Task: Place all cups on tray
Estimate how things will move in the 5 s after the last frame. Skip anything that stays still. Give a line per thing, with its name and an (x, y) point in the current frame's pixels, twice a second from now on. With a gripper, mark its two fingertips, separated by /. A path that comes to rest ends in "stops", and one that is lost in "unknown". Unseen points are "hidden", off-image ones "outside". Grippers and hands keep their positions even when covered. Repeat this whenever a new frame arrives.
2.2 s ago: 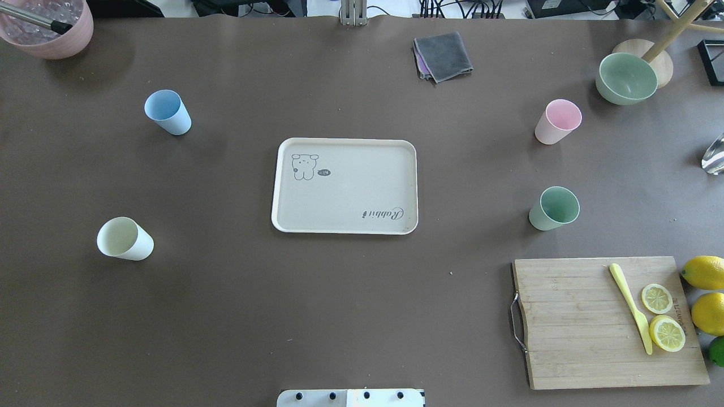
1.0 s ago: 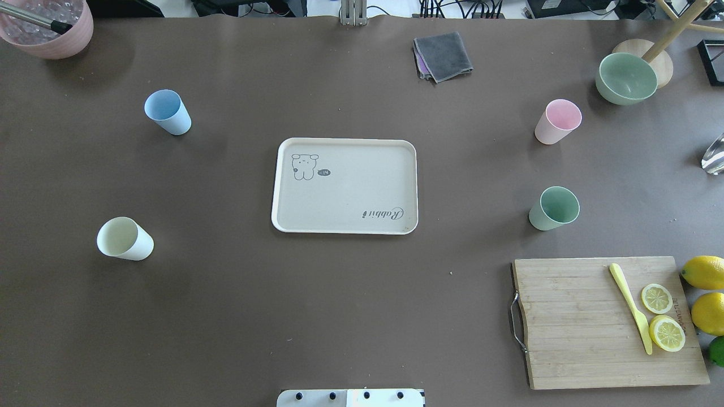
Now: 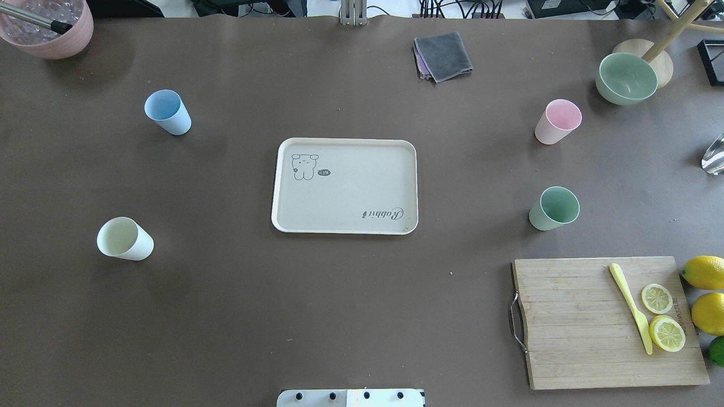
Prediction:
green cup: (554, 209) (554, 209) (554, 209) (554, 209) (554, 209) (550, 207) (547, 205) (516, 188) (461, 165) (424, 161) (411, 159)
robot's left gripper: outside outside outside outside outside outside outside outside/(16, 126) (44, 181)/(89, 181) (71, 210)/(114, 212) (81, 228)/(118, 231)
robot's right gripper: outside (692, 152)/outside (621, 165)/(658, 153) (582, 182)/(618, 169) (569, 199)/(603, 186) (560, 201)/(589, 190) (562, 200)/(572, 196) (536, 181)/(537, 181) (476, 160)/(477, 160) (436, 156)/(437, 156) (422, 155)/(423, 155)

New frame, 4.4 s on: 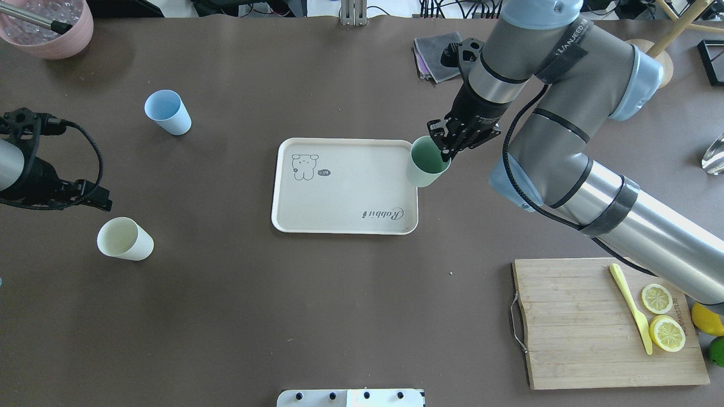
green cup: (428, 162) (415, 160) (403, 159) (400, 165) (398, 172) (401, 183) stops
cream cup: (126, 239) (126, 239) (130, 236) (174, 212) (219, 187) (272, 171) (297, 183) (302, 187) stops
robot's left gripper: (67, 204)/(110, 206) (79, 224)/(118, 227) (98, 234)/(118, 235) (147, 218)/(149, 218) (221, 178)/(222, 178) (261, 169)/(262, 169) (286, 184)/(288, 183) (262, 172)/(297, 166) (226, 137)/(269, 132) (175, 101)/(220, 102) (124, 76)/(168, 82)
robot's right gripper: (445, 157)/(446, 157) (425, 155)/(426, 155) (416, 155)/(417, 155) (409, 165)/(410, 165) (414, 173)/(415, 173) (416, 181)/(424, 181) (446, 143)/(485, 146) (516, 107)/(555, 106) (552, 98)/(590, 97) (557, 114)/(591, 111) (563, 121)/(575, 120)

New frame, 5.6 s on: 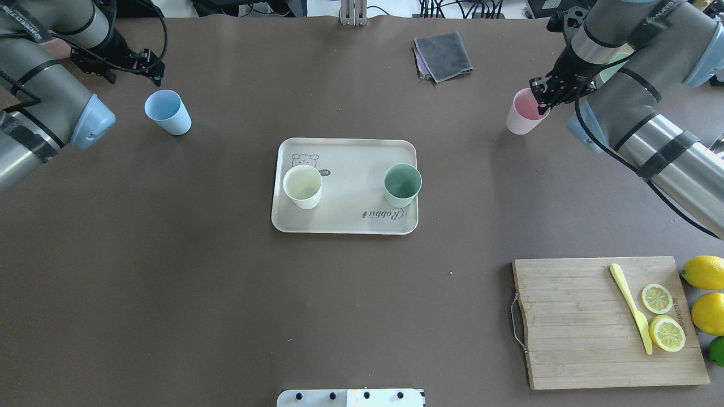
pink cup: (527, 111) (465, 109) (422, 125) (397, 145) (393, 153) stops
blue cup: (167, 112) (167, 112) (192, 108) (269, 126) (308, 149) stops
robot's left gripper: (120, 85)/(160, 88) (130, 108)/(164, 109) (177, 104)/(180, 104) (259, 130)/(260, 130) (292, 151)/(296, 150) (228, 129)/(261, 128) (106, 104)/(145, 111) outside/(29, 128) outside outside outside
robot's right gripper: (527, 109)/(528, 109) (477, 110)/(478, 110) (437, 128)/(439, 128) (411, 149)/(412, 149) (402, 143)/(421, 145) (449, 111)/(488, 118) (551, 101)/(588, 103) (666, 119)/(702, 117) (718, 137)/outside outside outside

